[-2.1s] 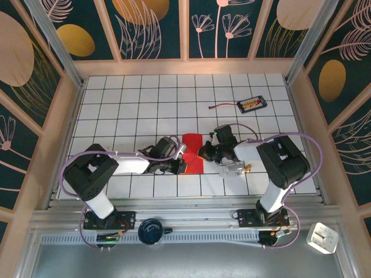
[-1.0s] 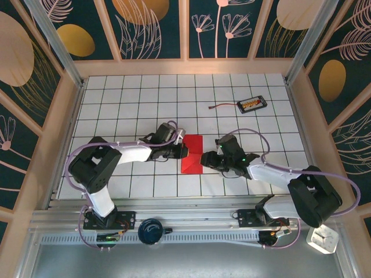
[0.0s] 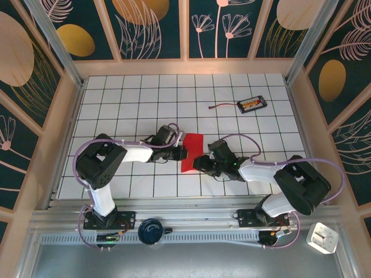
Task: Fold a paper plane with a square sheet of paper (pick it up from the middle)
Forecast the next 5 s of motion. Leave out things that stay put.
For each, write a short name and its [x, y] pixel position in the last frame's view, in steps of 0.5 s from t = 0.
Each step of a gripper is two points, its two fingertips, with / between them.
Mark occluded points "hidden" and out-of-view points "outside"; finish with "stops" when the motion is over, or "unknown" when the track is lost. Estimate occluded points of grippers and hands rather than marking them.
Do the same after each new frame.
red folded paper: [192, 152] [192, 152] [192, 152] [192, 152] [198, 144] [204, 136] [196, 144] [191, 148] stops
robot's left gripper: [186, 155]/[186, 155] [186, 155]/[186, 155] [186, 155]/[186, 155] [186, 155]/[186, 155] [185, 148]/[191, 148] [166, 124]/[177, 124] [154, 128]/[165, 125] [166, 138]/[172, 136] [182, 138]/[185, 136] [185, 140]/[189, 139] [186, 140]/[189, 139]
robot's right gripper: [194, 166]/[200, 168] [193, 160]/[199, 163] [197, 166]/[201, 168] [199, 164]/[200, 164] [204, 159]/[204, 159] [215, 131]/[215, 131] [199, 155]/[199, 155] [186, 166]/[187, 166] [185, 166]/[187, 165] [187, 165]/[190, 164] [189, 163]/[190, 162]

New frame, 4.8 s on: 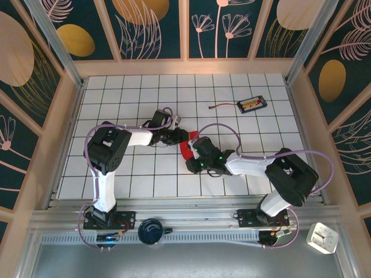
robot's left gripper: [186, 140]/[189, 139] [187, 140]/[191, 139] [188, 140]/[191, 139] [188, 140]/[191, 139] [188, 140]/[192, 139] [188, 140]/[192, 139] [188, 140]/[192, 139] [188, 140]/[192, 139] [181, 139]/[187, 138] [191, 147]/[192, 147] [188, 154]/[190, 154]
robot's right gripper: [188, 164]/[191, 163] [188, 161]/[188, 161] [193, 157]/[193, 157] [195, 154]/[196, 154] stops

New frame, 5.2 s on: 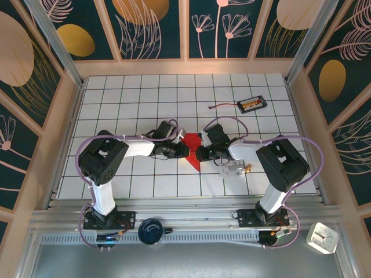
robot's left gripper: [188, 154]/[189, 154] [187, 152]/[189, 151] [186, 153]/[188, 153] [180, 150]/[182, 150] [189, 152]/[190, 152] [189, 158]/[190, 158] [189, 155]/[190, 155] [188, 153]/[189, 153] [187, 154]/[188, 154] [194, 165]/[194, 165] [197, 166]/[197, 166]

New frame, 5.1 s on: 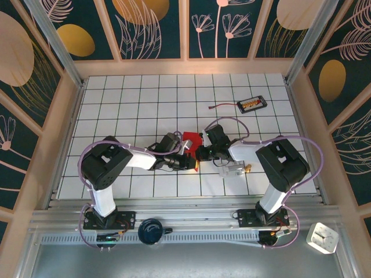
robot's left gripper: [197, 166]/[197, 166] [197, 167]/[197, 167] [197, 168]/[197, 168] [197, 170]/[197, 170] [189, 155]/[189, 155] stops
robot's right gripper: [197, 156]/[197, 156] [197, 156]/[197, 156] [197, 156]/[197, 156] [197, 156]/[197, 156] [197, 156]/[197, 156] [197, 156]/[197, 156] [197, 156]/[197, 156] [200, 155]/[202, 155] [188, 167]/[189, 167] [190, 167]/[190, 166] [192, 168]/[192, 168]

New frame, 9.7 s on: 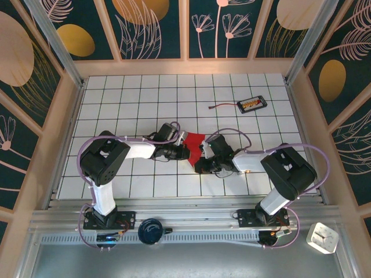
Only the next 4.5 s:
robot's left gripper: [189, 156]/[189, 156] [189, 153]/[191, 153] [194, 164]/[194, 164] [190, 159]/[190, 159] [185, 151]/[185, 151] [176, 147]/[179, 146] [178, 153]/[183, 152] [179, 157]/[185, 156] [182, 155]/[189, 153] [184, 154]/[190, 152]
robot's right gripper: [195, 171]/[195, 171] [195, 171]/[195, 171] [195, 171]/[195, 171] [196, 171]/[196, 171] [196, 171]/[196, 171] [197, 174]/[197, 174] [197, 160]/[197, 160] [201, 158]/[201, 158] stops

